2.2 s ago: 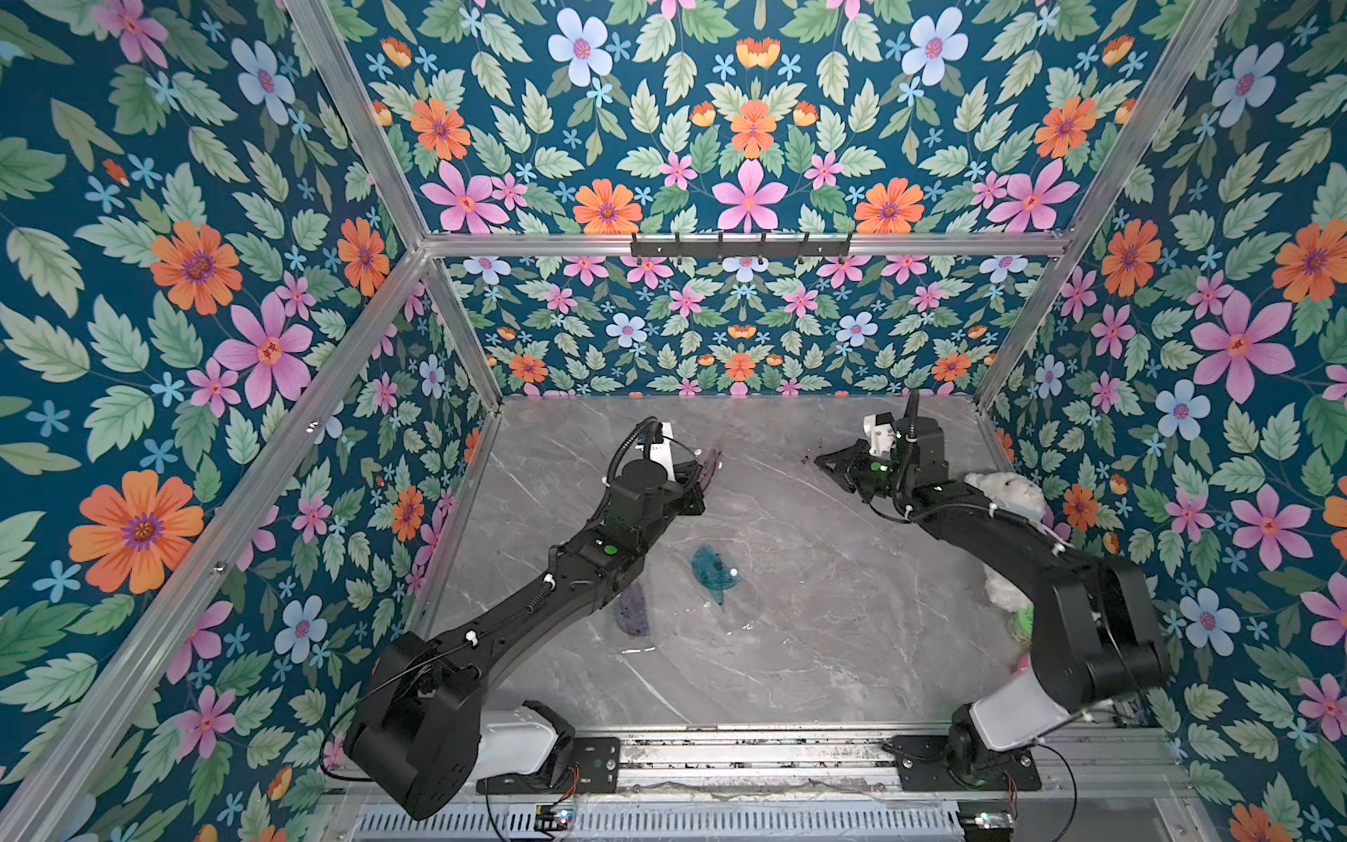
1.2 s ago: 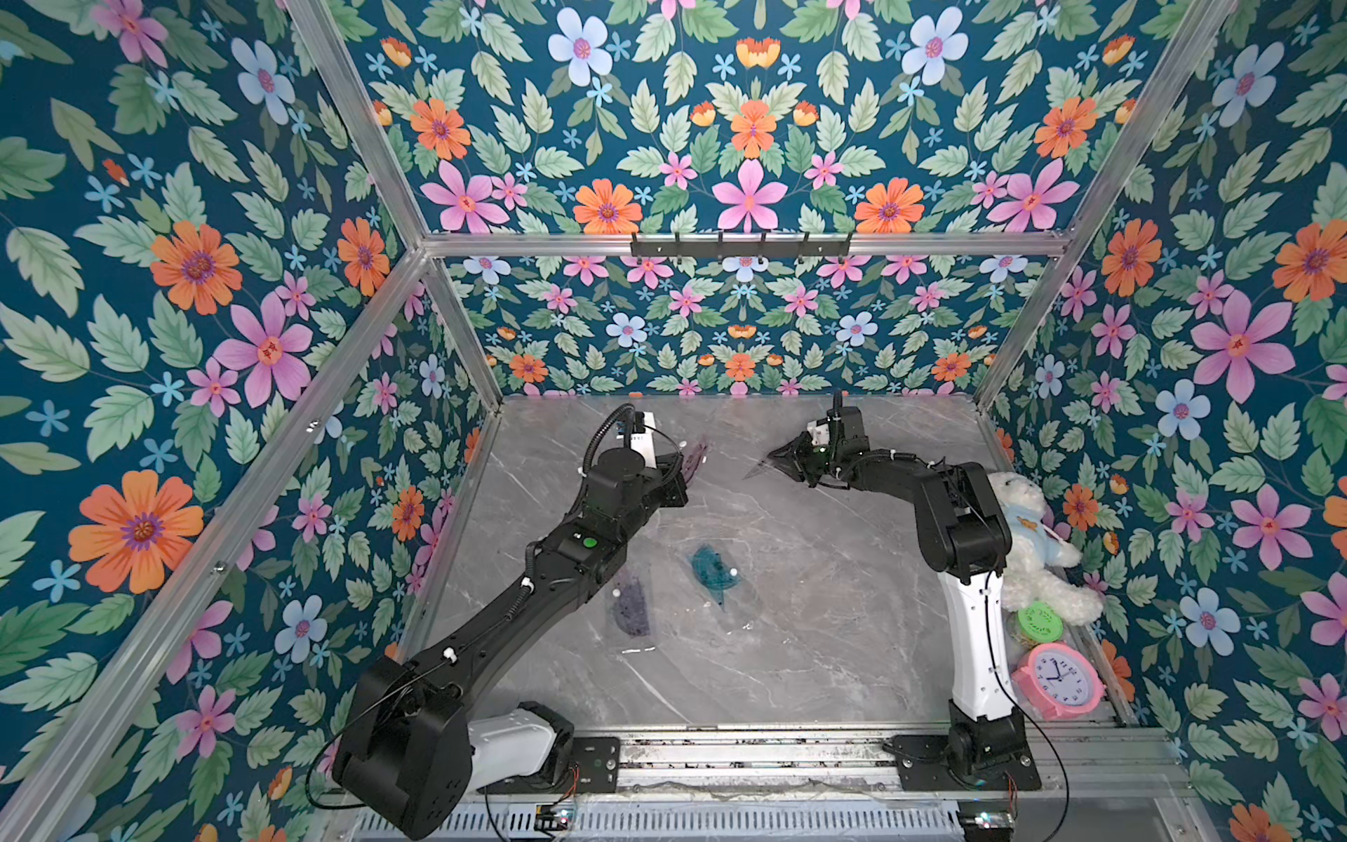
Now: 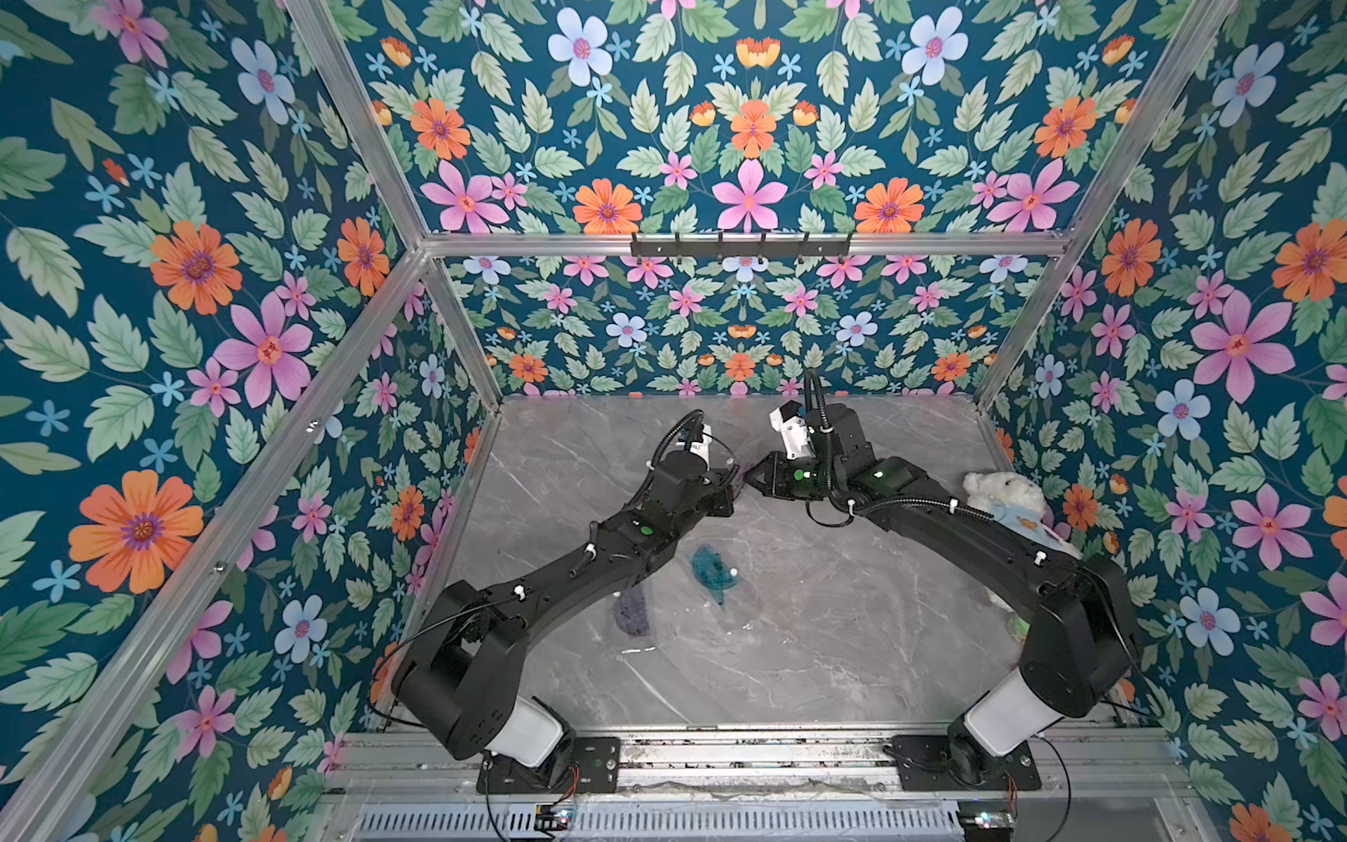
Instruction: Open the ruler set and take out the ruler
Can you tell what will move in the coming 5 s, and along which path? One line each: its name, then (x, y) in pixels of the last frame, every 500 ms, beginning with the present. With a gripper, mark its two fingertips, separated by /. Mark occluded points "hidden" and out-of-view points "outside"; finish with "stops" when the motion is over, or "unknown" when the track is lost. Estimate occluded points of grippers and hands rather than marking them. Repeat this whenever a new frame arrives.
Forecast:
purple translucent protractor: (737, 484) hidden hidden (754, 490) (754, 488) (753, 489) (756, 488) (769, 478) (796, 478) (848, 506) (848, 512)
robot's right gripper: (745, 476)/(748, 476) (742, 478)/(752, 480) (747, 469)/(762, 471) (758, 463)/(776, 466) (756, 476)/(767, 478) (757, 477)/(760, 477) (763, 468)/(763, 468) (783, 463)/(783, 463) (813, 448)/(813, 449) (835, 445)/(835, 445) (830, 441)/(830, 441)

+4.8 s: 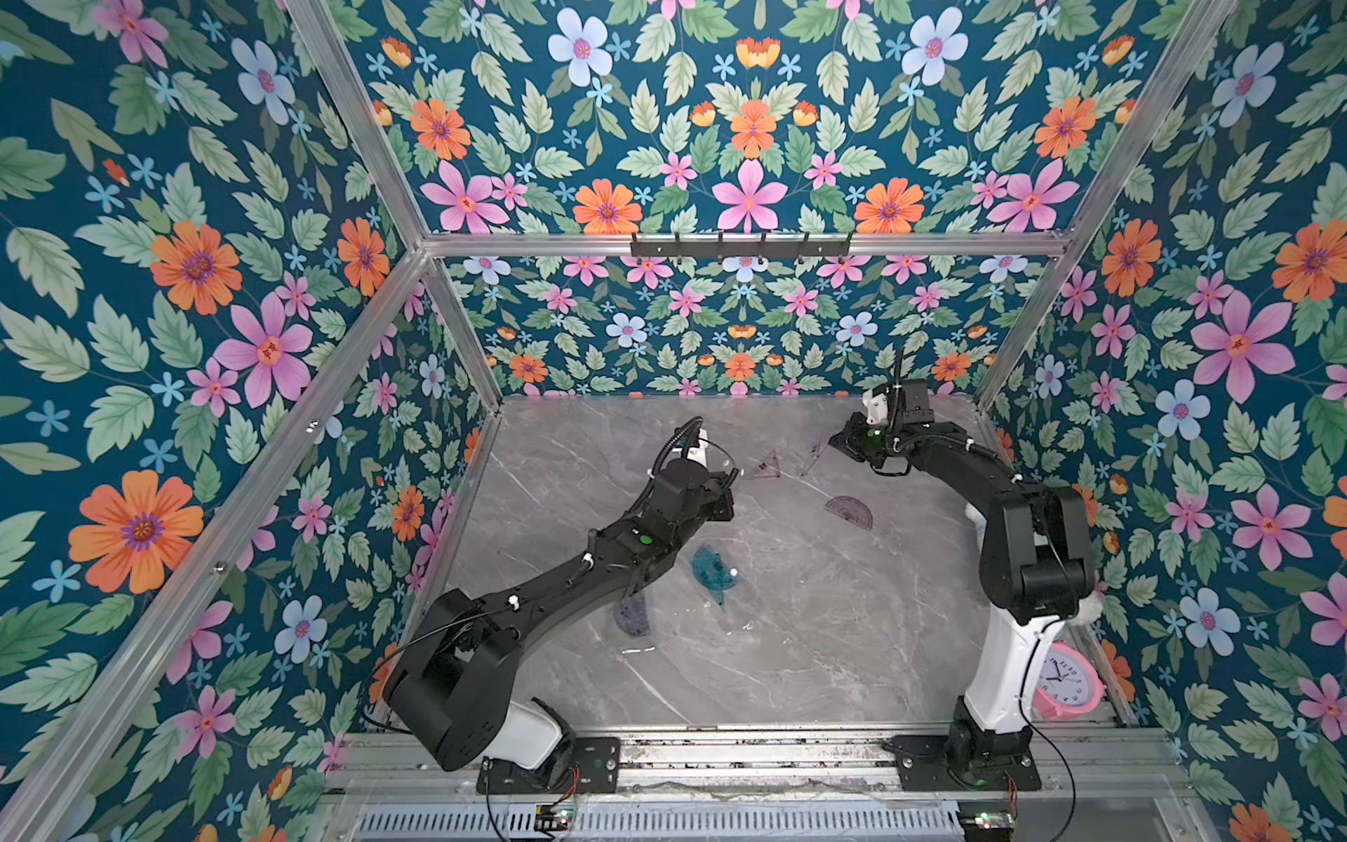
purple translucent protractor: (848, 512) (848, 512) (848, 512) (848, 512) (850, 511) (863, 505) (881, 484) stops
clear plastic pouch: (728, 474) (728, 474) (728, 474) (727, 475) (721, 480) (720, 477) (720, 473) (712, 467) (675, 456) (638, 444) (623, 440)
robot's left gripper: (723, 475)/(724, 475) (723, 476)/(724, 476) (723, 476)/(724, 476) (721, 477)/(722, 477) (715, 487)/(716, 487) (713, 482)/(714, 482) (712, 479)/(713, 479) (709, 473)/(710, 473) (715, 461)/(716, 462) (657, 461)/(658, 460) (558, 472)/(559, 472)
robot's right gripper: (832, 440)/(832, 440) (829, 448)/(829, 448) (828, 448)/(846, 464) (816, 494)/(844, 504) (824, 512)/(849, 527) (839, 506)/(863, 522) (857, 479)/(880, 493) (852, 459)/(877, 475) (845, 463)/(869, 479) (840, 498)/(865, 511) (838, 507)/(864, 519)

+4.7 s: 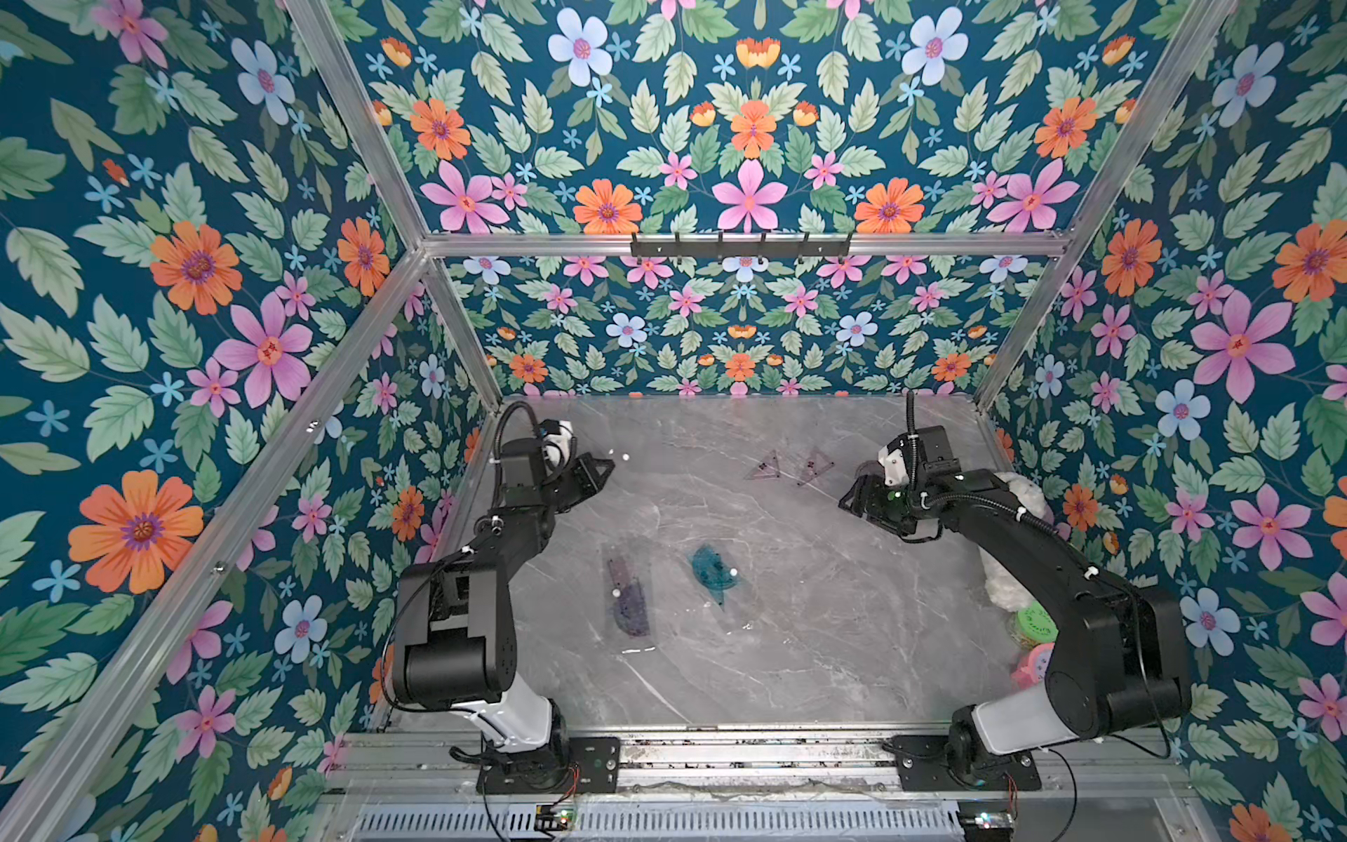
robot's left gripper: (613, 462)/(613, 462) (538, 479)/(539, 478) (518, 514)/(531, 496) (475, 526)/(506, 495) (530, 545)/(558, 516) (541, 538)/(572, 504) (550, 529)/(574, 493) (583, 503)/(619, 479) (661, 553)/(703, 535) (684, 566)/(720, 543) (691, 564)/(725, 539)
robot's right gripper: (841, 505)/(866, 517) (837, 506)/(862, 519) (830, 503)/(855, 514) (819, 507)/(845, 517) (815, 510)/(842, 519) (808, 512)/(835, 520) (684, 536)/(706, 530) (709, 498)/(738, 494) (778, 544)/(813, 547) (744, 566)/(773, 570) (721, 574)/(745, 580)

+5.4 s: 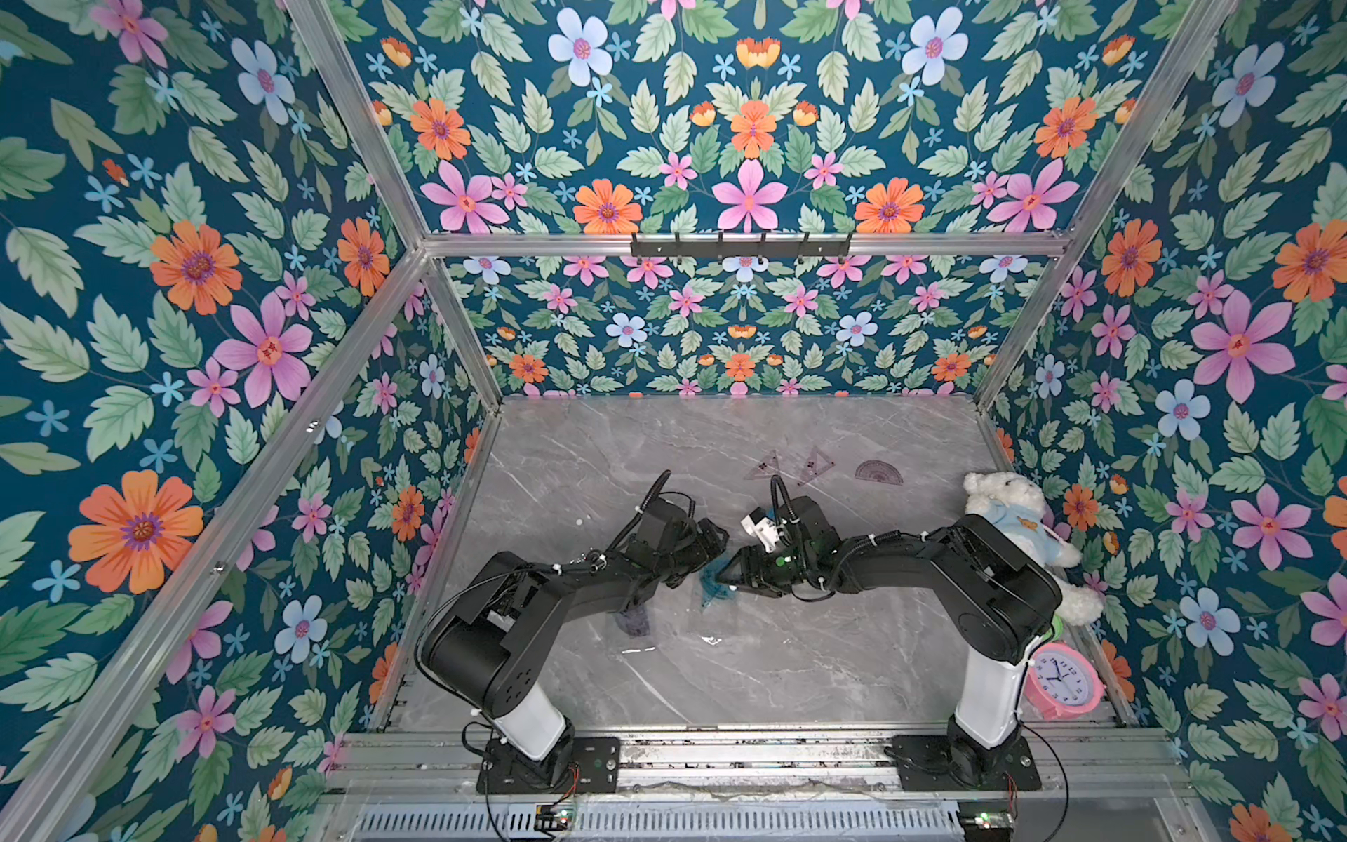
teal ruler set in clear pouch: (718, 589) (718, 585) (718, 580) (726, 575) (746, 582) (766, 598) (764, 599) (761, 601) (762, 590) (766, 567) (764, 555)
robot's left gripper: (694, 563)/(726, 539) (694, 563)/(726, 538) (693, 564)/(727, 540) (666, 523)/(703, 503) (688, 516)/(721, 534) (728, 528)/(742, 564) (750, 548)/(755, 576) (755, 564)/(757, 572) (759, 557)/(760, 559) (760, 527)/(761, 528) (761, 523)/(762, 523)
robot's right gripper: (717, 578)/(734, 586) (720, 579)/(726, 581) (722, 573)/(725, 574) (733, 574)/(735, 574) (766, 581)/(768, 580) (773, 590)/(775, 589) (764, 591)/(766, 590) (763, 588)/(765, 587) (769, 581)/(783, 569) (795, 552)/(819, 537) (768, 530)/(793, 515)

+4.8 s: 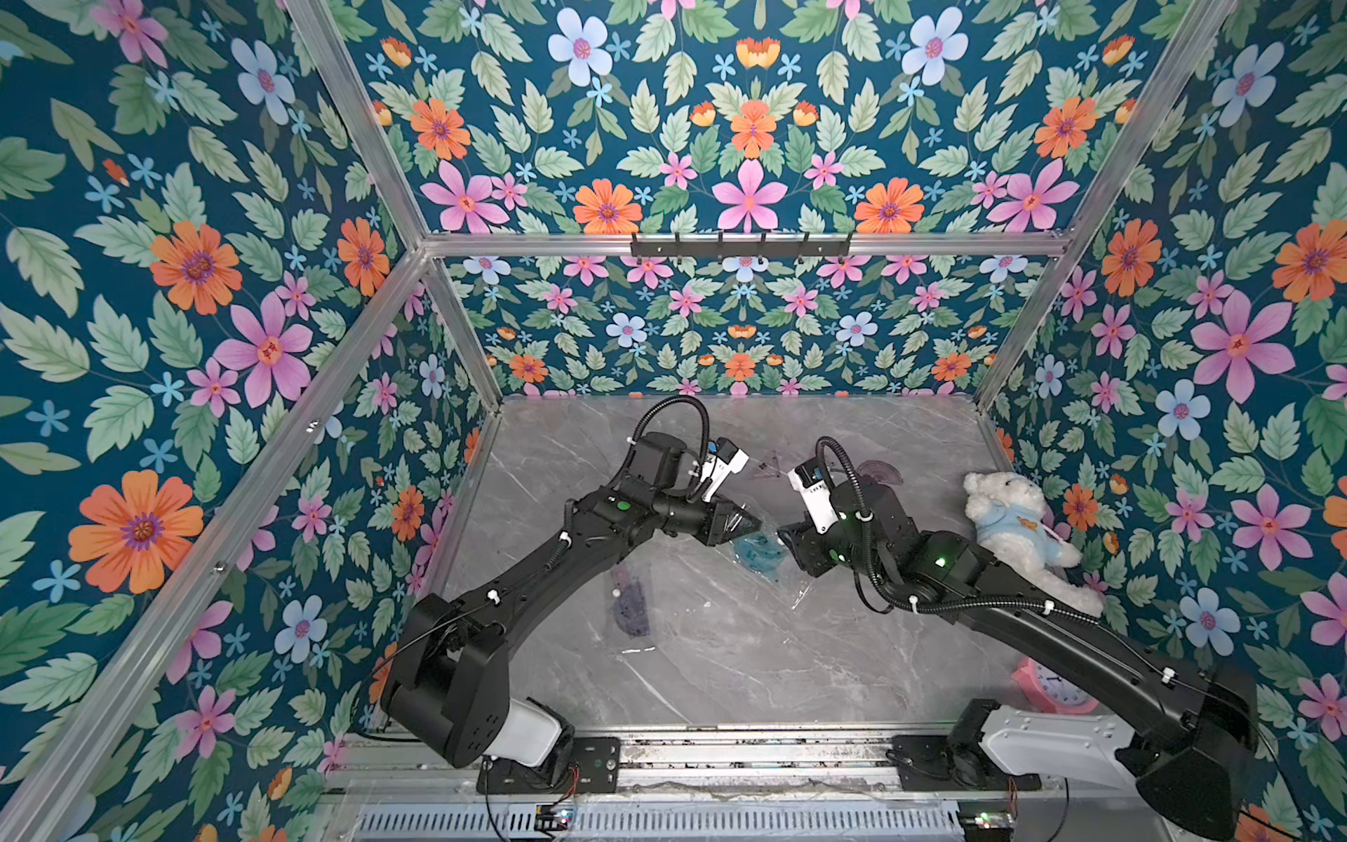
teal ruler set in clear pouch: (766, 558) (762, 552) (764, 549) (768, 547) (778, 553) (783, 558) (783, 570) (779, 578) (767, 591) (775, 551) (797, 493)
robot's left gripper: (760, 524)/(761, 525) (761, 521)/(763, 522) (763, 521)/(764, 522) (766, 518)/(767, 519) (769, 519)/(771, 520) (771, 531)/(773, 532) (769, 546)/(771, 548) (765, 554)/(766, 556) (757, 565)/(759, 566) (762, 525)/(764, 526) (764, 458)/(766, 459)
robot's right gripper: (779, 532)/(804, 518) (762, 530)/(786, 516) (773, 518)/(789, 510) (781, 513)/(781, 512) (794, 513)/(795, 513) (794, 523)/(794, 523) (792, 531)/(792, 531) (789, 540)/(789, 539) (796, 527)/(820, 516) (811, 548)/(853, 537) (816, 521)/(841, 528)

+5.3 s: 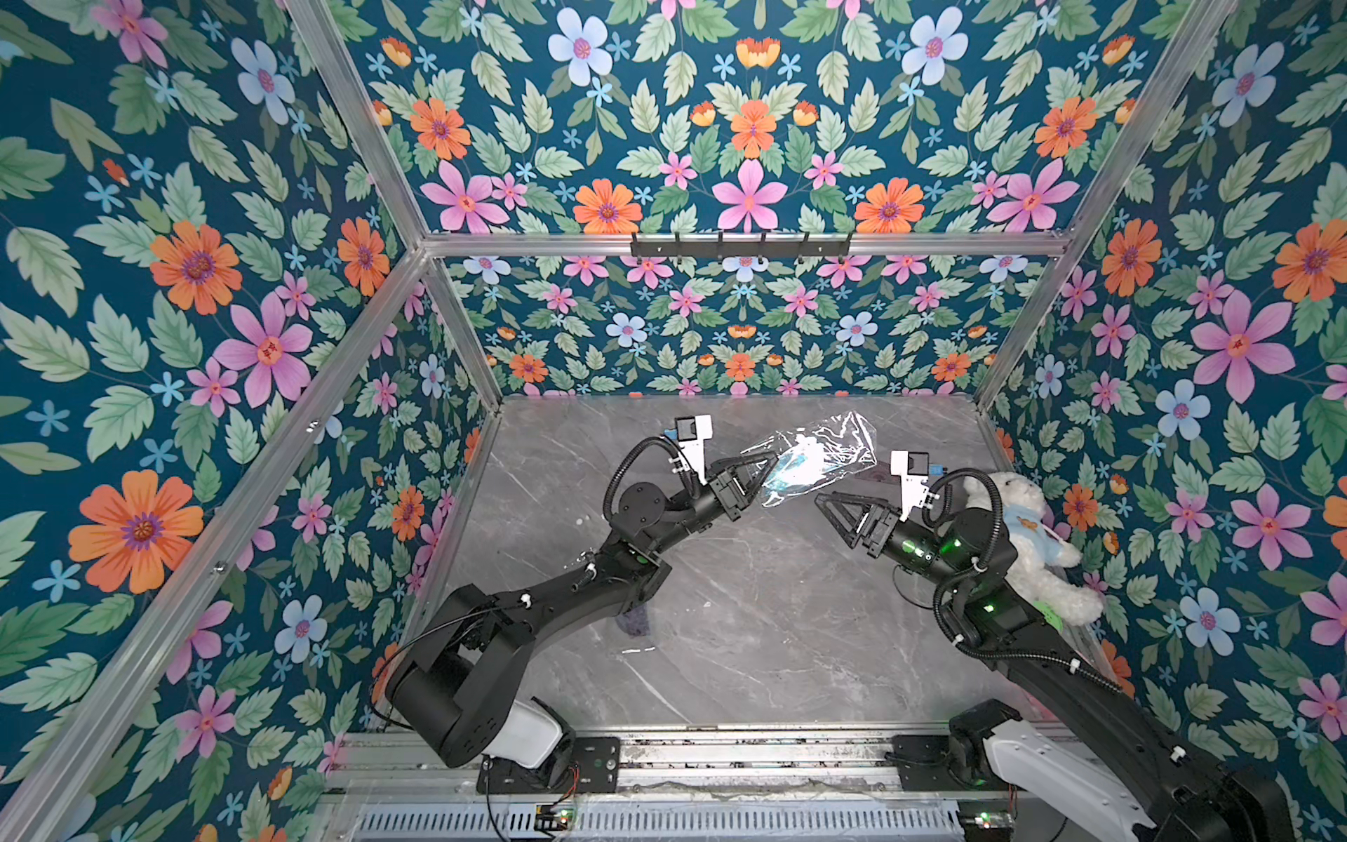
teal ruler set in clear pouch: (810, 459) (815, 463) (820, 467) (828, 474) (840, 485) (841, 496) (835, 503) (834, 503) (834, 504) (832, 504) (805, 493)
robot's left gripper: (772, 453)/(774, 453) (789, 466)/(790, 466) (801, 464)/(802, 465) (799, 465)/(811, 468) (790, 452)/(815, 473) (790, 483)/(811, 508) (795, 477)/(808, 490) (803, 480)/(804, 481) (806, 482)/(818, 494) (811, 490)/(811, 491) (794, 476)/(795, 477)
robot's right gripper: (818, 497)/(831, 496) (820, 465)/(827, 463) (822, 456)/(825, 456) (825, 458)/(826, 458) (839, 466)/(840, 466) (829, 483)/(830, 483) (825, 491)/(825, 491) (824, 490)/(824, 490) (824, 489)/(824, 489) (823, 492)/(824, 492) (827, 495)/(839, 493)

